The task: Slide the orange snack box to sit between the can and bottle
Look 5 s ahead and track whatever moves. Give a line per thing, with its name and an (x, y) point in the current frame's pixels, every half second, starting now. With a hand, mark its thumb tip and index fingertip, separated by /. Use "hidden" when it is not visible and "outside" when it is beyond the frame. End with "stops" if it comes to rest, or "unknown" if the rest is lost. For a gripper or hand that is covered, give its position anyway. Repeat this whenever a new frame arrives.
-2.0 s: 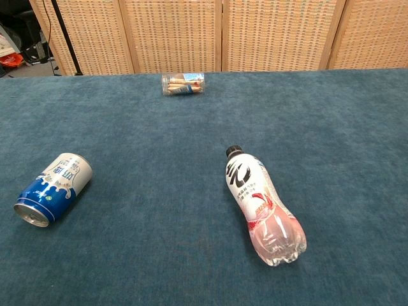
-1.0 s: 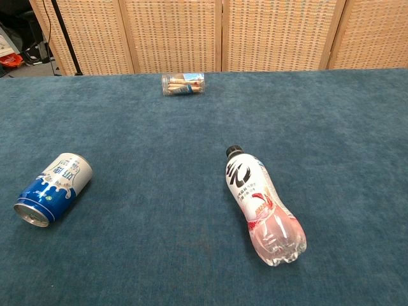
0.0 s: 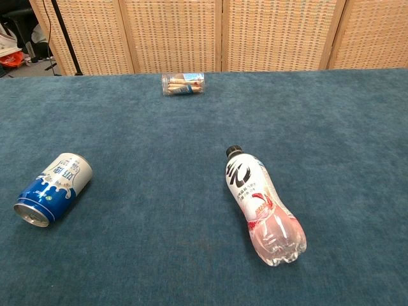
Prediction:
orange snack box: hidden hidden (389, 154) (380, 140) (374, 126) (374, 123) (374, 123) (374, 123) (372, 124) (367, 123) (367, 123)
right robot hand: outside outside outside outside (405, 140)/(407, 105) (404, 138)/(407, 103) outside outside (407, 108)/(398, 89) (405, 112)/(384, 83) outside

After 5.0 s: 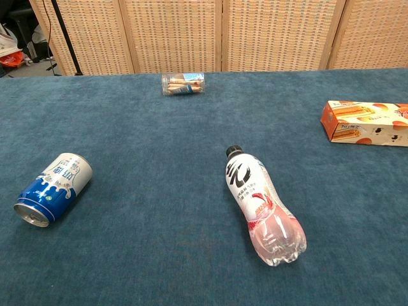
orange snack box: (367, 123) (367, 123) (337, 135) (325, 141) (323, 142) (323, 142) (322, 142) (290, 130) (272, 123) (269, 121) (269, 121)
right robot hand: outside outside (394, 100)/(364, 99) (379, 86)/(362, 71) (401, 85)/(395, 60) (397, 142)/(364, 88) (361, 148)/(333, 90) (317, 132)/(307, 81) (296, 119)/(288, 68) (343, 86)/(325, 69) (361, 87)/(334, 91)

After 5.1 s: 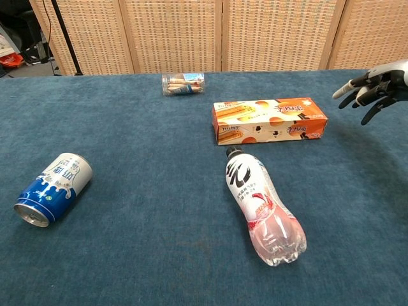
orange snack box: (269, 121) (244, 122) (196, 123) (172, 121) (164, 120) (164, 120) (164, 120) (164, 124) stops
right robot hand: (362, 90)/(333, 97) (317, 96)/(288, 106) (266, 101)/(241, 112) (234, 104)/(210, 114) (224, 93)/(197, 106) (227, 82)/(200, 94) (227, 95)/(202, 105) (212, 96)/(184, 110) (257, 39)/(233, 15) outside outside

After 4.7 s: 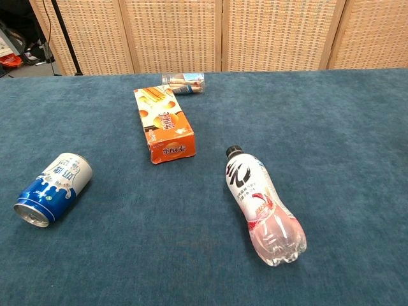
orange snack box: (164, 124) (164, 124) (164, 124) (164, 124) (164, 124) (164, 125) (164, 134) (162, 150) (155, 170) (144, 190) (133, 209)
left robot hand: outside (76, 1)/(122, 3) (107, 21)/(142, 27) (134, 46)/(158, 54) (147, 65)/(168, 72) (157, 74)/(176, 81) (166, 81)/(188, 89) (168, 90)/(194, 100) (164, 103)/(193, 115) (155, 116)/(188, 129) (149, 127)/(185, 142)

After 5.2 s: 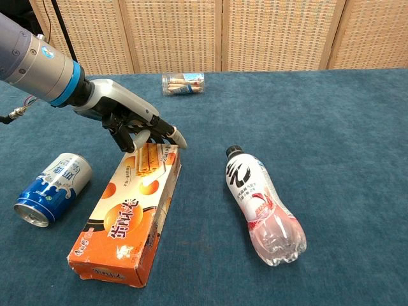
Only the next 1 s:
left robot hand: (147, 132)/(185, 147) (136, 103)/(172, 65) outside

